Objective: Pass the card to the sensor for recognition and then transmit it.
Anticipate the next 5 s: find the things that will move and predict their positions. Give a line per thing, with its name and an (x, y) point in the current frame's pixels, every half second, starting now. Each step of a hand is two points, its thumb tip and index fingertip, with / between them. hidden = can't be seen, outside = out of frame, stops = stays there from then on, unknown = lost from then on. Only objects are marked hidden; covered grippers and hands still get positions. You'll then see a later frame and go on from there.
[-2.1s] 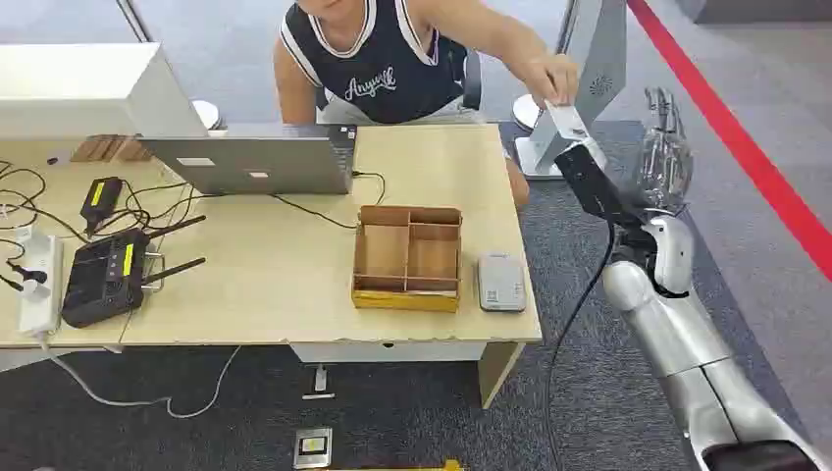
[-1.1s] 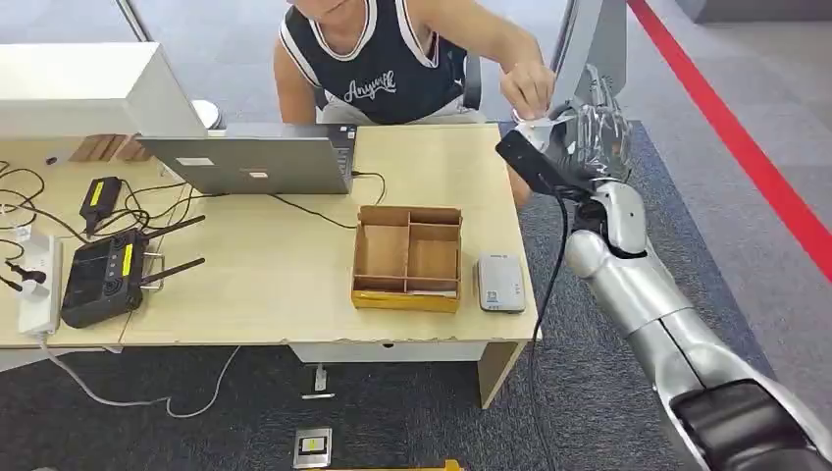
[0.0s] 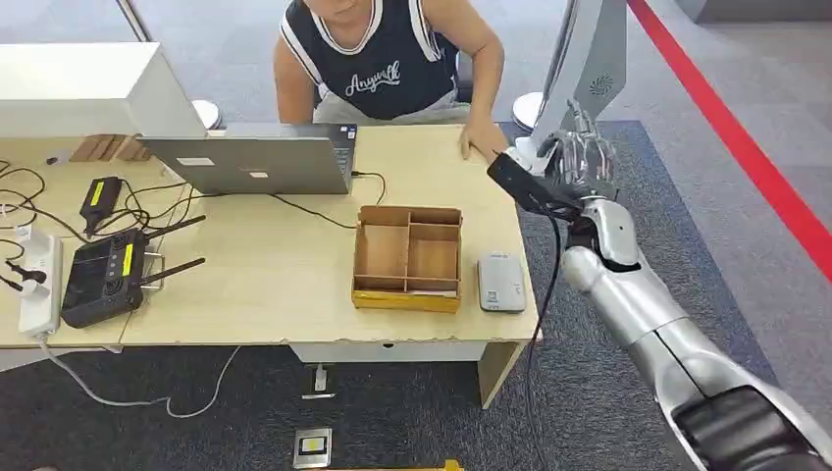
white card: (532, 151) (515, 225) (496, 261) (485, 271) (484, 274) (484, 273) (496, 234) (491, 163) (460, 129) (429, 164) (413, 189)
hand (human) on the left: (464, 156)/(494, 165) (465, 154)/(496, 168) (465, 152)/(494, 167) (465, 152)/(494, 167) (465, 153)/(494, 167) (465, 154)/(495, 166) (469, 152)/(498, 161) (471, 135)/(496, 138) (451, 124)/(467, 126) (430, 170)/(447, 180) (421, 200)/(439, 211)
right hand (robot): (537, 154)/(550, 139) (518, 227)/(527, 209) (498, 263)/(504, 245) (486, 275)/(493, 259) (484, 280)/(491, 263) (484, 278)/(491, 261) (495, 239)/(504, 221) (493, 169)/(501, 151) (465, 135)/(471, 115) (452, 137)/(453, 94) (450, 151)/(450, 97)

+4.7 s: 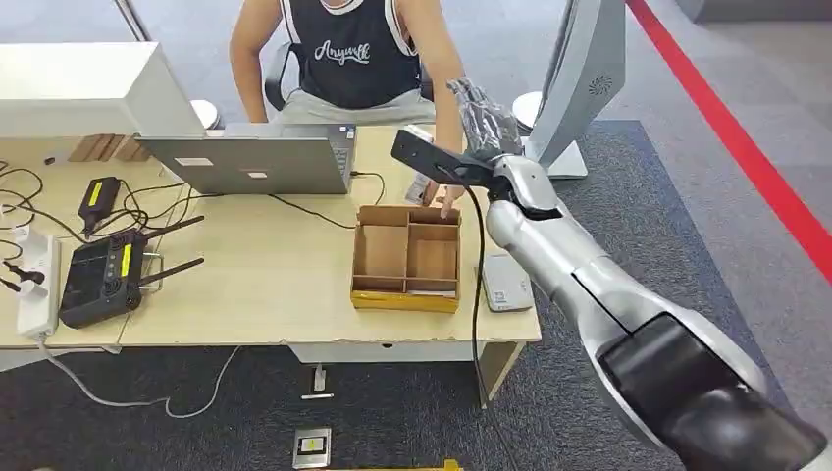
white card: (419, 189) (410, 189) (431, 176) (446, 167) (447, 163) (446, 165) (446, 168) (448, 171) (449, 172) (449, 171) (448, 165)
brown card: hidden hidden hidden hidden hidden hidden hidden hidden (430, 288) (432, 290) (437, 267)
hand (human) on the left: (425, 202)/(445, 215) (419, 199)/(435, 208) (430, 178)/(444, 186) (438, 163)/(450, 171) stops
right hand (robot): (452, 140)/(451, 83) (449, 159)/(450, 105) (430, 238)/(429, 178) (415, 293)/(408, 233) (415, 307)/(404, 243) (423, 309)/(420, 236) (428, 309)/(429, 246) (430, 309)/(428, 247) (432, 300)/(426, 264) (433, 298)/(426, 279) (440, 274)/(432, 259)

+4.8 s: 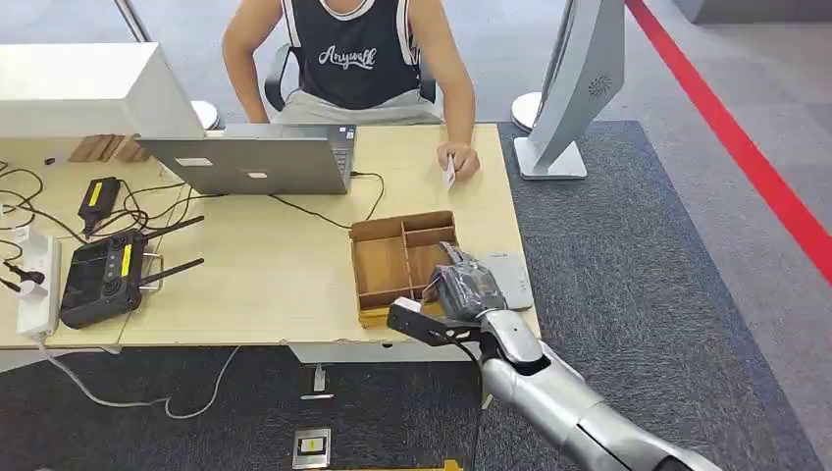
white card: (450, 170) (446, 158) (442, 145) hidden hidden (420, 181) (433, 181) hidden hidden hidden hidden
brown card: (433, 291) (443, 231) (453, 170) (446, 135) (435, 149) (429, 192) (443, 187) (451, 237) (443, 278) stops
hand (human) on the left: (443, 165)/(455, 172) (441, 153)/(453, 160) (439, 141)/(451, 148) (432, 130)/(447, 139) (430, 145)/(442, 155) (423, 190)/(435, 208) (448, 177)/(450, 206) (453, 231)/(460, 246) (432, 283)/(455, 283) (430, 280)/(455, 278) (437, 260)/(458, 263)
right hand (robot): (434, 299)/(426, 285) (448, 236)/(440, 221) (461, 172)/(455, 157) (453, 137)/(450, 120) (442, 138)/(441, 110) (476, 122)/(480, 58) (654, 103)/(688, 39) (767, 259)/(812, 212) (740, 375)/(774, 347) outside outside

